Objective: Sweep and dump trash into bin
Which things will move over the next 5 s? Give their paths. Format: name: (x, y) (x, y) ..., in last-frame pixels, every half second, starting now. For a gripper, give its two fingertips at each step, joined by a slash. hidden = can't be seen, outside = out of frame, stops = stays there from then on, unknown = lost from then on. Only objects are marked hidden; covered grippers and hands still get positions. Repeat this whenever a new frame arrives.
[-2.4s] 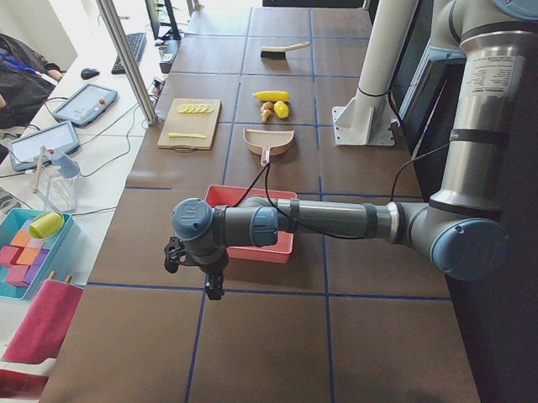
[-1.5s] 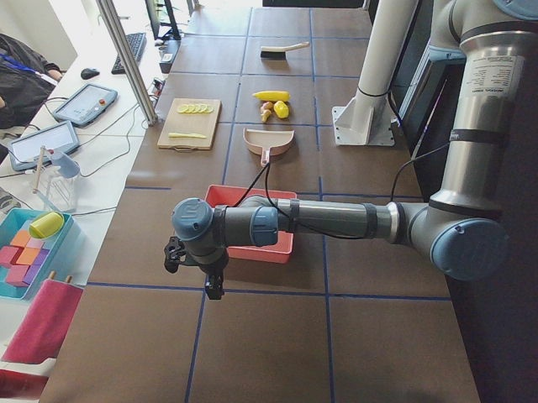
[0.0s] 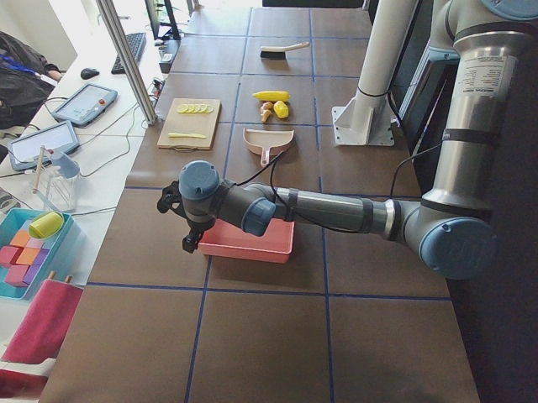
robot's left gripper: (199, 224)/(216, 202) (212, 189)/(232, 172) (227, 175)/(247, 160) (235, 166)/(255, 152) (235, 163)/(256, 150) (237, 163)/(257, 150) (237, 164)/(258, 151) (237, 166)/(258, 153) (237, 166)/(258, 154) (237, 163)/(259, 153) (247, 155)/(270, 150)
robot's right gripper: outside outside (265, 2)/outside (276, 17)/(279, 11) (287, 34)/(288, 28) (294, 48)/(294, 39) (295, 51)/(296, 44) (296, 53)/(296, 48) (296, 52)/(296, 49) (295, 50)/(295, 48) (293, 46)/(293, 44)

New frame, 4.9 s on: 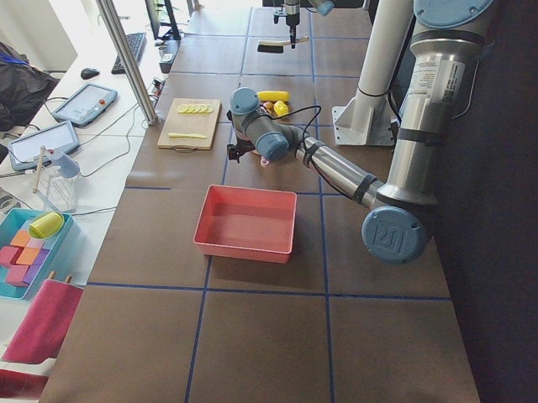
beige hand brush with black bristles: (279, 45) (275, 44) (272, 43) (270, 43) (269, 43) (269, 44) (269, 44) (269, 44) (271, 48) (272, 57) (274, 65)
robot's left gripper: (242, 160)/(265, 154) (262, 144)/(283, 141) (264, 145)/(285, 144) (259, 151)/(280, 150) (258, 154)/(278, 154) (260, 158)/(281, 157) (262, 161)/(277, 160) (259, 161)/(266, 161) (256, 158)/(264, 159) (262, 153)/(269, 153) (271, 153)/(278, 153)
robot's right gripper: (293, 46)/(294, 44) (290, 46)/(290, 44) (286, 45)/(287, 43) (285, 45)/(285, 43) (285, 45)/(285, 43) (285, 45)/(285, 43) (285, 46)/(285, 43) (285, 46)/(285, 44) (286, 52)/(286, 50) (289, 58)/(289, 56) (291, 66)/(290, 64)

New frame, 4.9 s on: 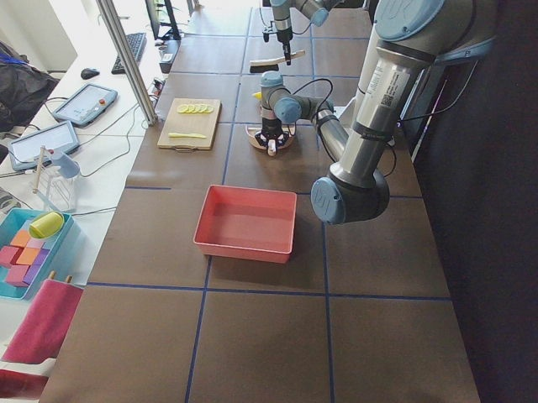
beige hand brush with black bristles: (273, 63) (275, 73) (276, 83) (277, 92) (277, 99) (278, 106) (278, 113) (278, 118) (278, 118) (276, 117) (273, 111)
yellow corn cob: (272, 96) (272, 97) (272, 98) (271, 102) (271, 109) (271, 116) (272, 123) (273, 129) stops
tan ginger root: hidden hidden hidden (264, 115) (261, 121) (262, 126) (264, 131) (265, 135) stops
robot's right gripper: (290, 64)/(290, 62) (291, 75)/(291, 73) (293, 84)/(293, 81) (294, 94)/(294, 91) (296, 101)/(296, 97) (299, 107)/(298, 104) (299, 114)/(299, 111) (301, 119)/(300, 116) (300, 120)/(300, 116) (297, 117)/(297, 114) (294, 113)/(294, 110)

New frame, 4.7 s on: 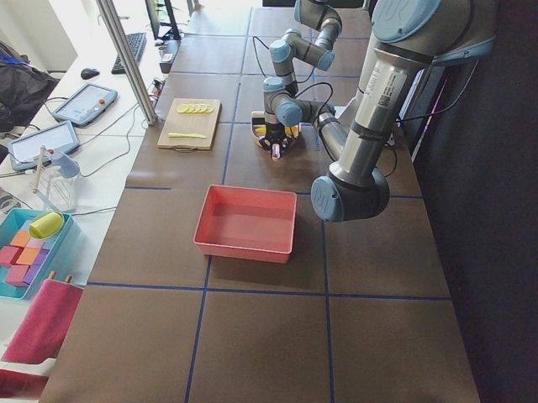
beige hand brush with black bristles: (275, 116) (271, 106) (269, 98) (268, 88) (267, 76) (266, 66) (263, 58) (260, 55) (259, 52) (260, 48) (264, 44)
beige dustpan: (276, 138) (276, 136) (276, 135) (273, 130) (270, 124) (267, 117) (264, 107) (266, 107) (266, 112) (260, 122) (249, 142)
yellow corn cob: (273, 131) (273, 129) (273, 128) (271, 122) (268, 115) (265, 108) (260, 99) (262, 99) (263, 103) (257, 113) (245, 125)
tan ginger root: (266, 136) (266, 134) (266, 133) hidden hidden hidden (252, 106) (254, 106) (253, 111) (246, 121) (234, 140)
yellow toy potato: (288, 132) (288, 131) (288, 130) hidden hidden hidden hidden (281, 105) (281, 109) (276, 118) (265, 137)
robot's left gripper: (273, 157)/(280, 157) (273, 156)/(280, 156) (273, 154)/(280, 154) (275, 152)/(282, 152) (272, 148)/(279, 147) (263, 140)/(270, 139) (262, 133)/(270, 132) (268, 133)/(277, 132) (268, 140)/(277, 139) (258, 153)/(268, 152) (242, 175)/(252, 174)
robot's right gripper: (296, 116)/(295, 112) (292, 108)/(292, 105) (289, 97)/(289, 94) (287, 92)/(287, 89) (287, 82)/(287, 80) (283, 68)/(283, 65) (280, 63)/(280, 60) (277, 60)/(278, 57) (276, 57)/(276, 54) (277, 52)/(277, 49) (282, 44)/(281, 41)

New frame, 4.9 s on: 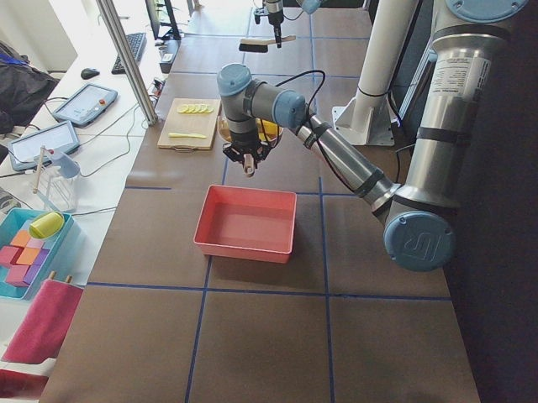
beige hand brush with black bristles: (263, 44) (267, 41) (270, 37) (272, 35) stops
beige dustpan: (250, 136) (247, 159) (244, 182) (241, 199) (238, 212) (234, 224) (230, 230) (227, 233) (223, 236) (218, 224) (213, 205)
yellow corn cob: (245, 125) hidden hidden hidden hidden (242, 208) stops
tan ginger root: (235, 134) (231, 158) (228, 181) (224, 198) (221, 208) (218, 219) hidden hidden hidden hidden hidden
yellow toy potato: (266, 131) (262, 156) (258, 181) (256, 194) hidden hidden hidden hidden (251, 222) stops
robot's left gripper: (246, 168)/(256, 167) (235, 195)/(245, 194) (238, 221)/(249, 221) (239, 234)/(250, 233) (236, 248)/(247, 248) (228, 262)/(240, 262) (224, 269)/(236, 269) (219, 268)/(231, 269) (212, 265)/(225, 266) (208, 254)/(221, 255) (202, 228)/(214, 229)
robot's right gripper: (280, 46)/(280, 44) (287, 40)/(287, 37) (288, 35)/(288, 32) stops

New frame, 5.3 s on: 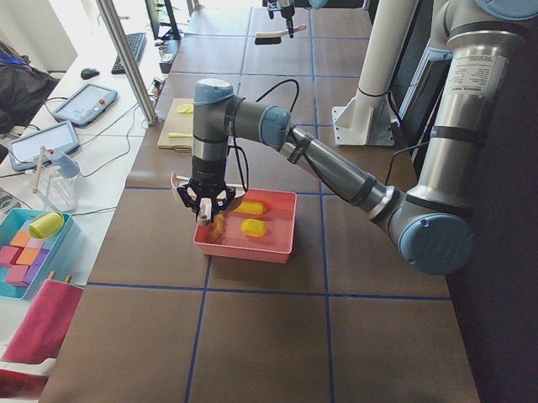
beige hand brush with black bristles: (277, 36) (277, 39) (278, 41) (279, 44) (280, 48) (280, 50) stops
beige dustpan: (209, 194) (217, 175) (226, 157) (233, 142) (236, 141) (240, 140) (249, 140) (257, 139) (265, 138) (268, 137) (268, 142)
robot's left gripper: (200, 216)/(212, 216) (212, 187)/(222, 187) (227, 172)/(236, 171) (235, 166)/(244, 165) (239, 164)/(248, 163) (243, 164)/(252, 163) (253, 163)/(261, 162) (261, 159)/(269, 158) (266, 161)/(273, 161) stops
robot's right gripper: (293, 36)/(292, 33) (292, 39)/(291, 36) (293, 42)/(293, 39) (294, 45)/(294, 42) (293, 48)/(293, 45) (293, 49)/(293, 42) (289, 45)/(289, 37) (281, 39)/(282, 32) (278, 37)/(279, 30) stops

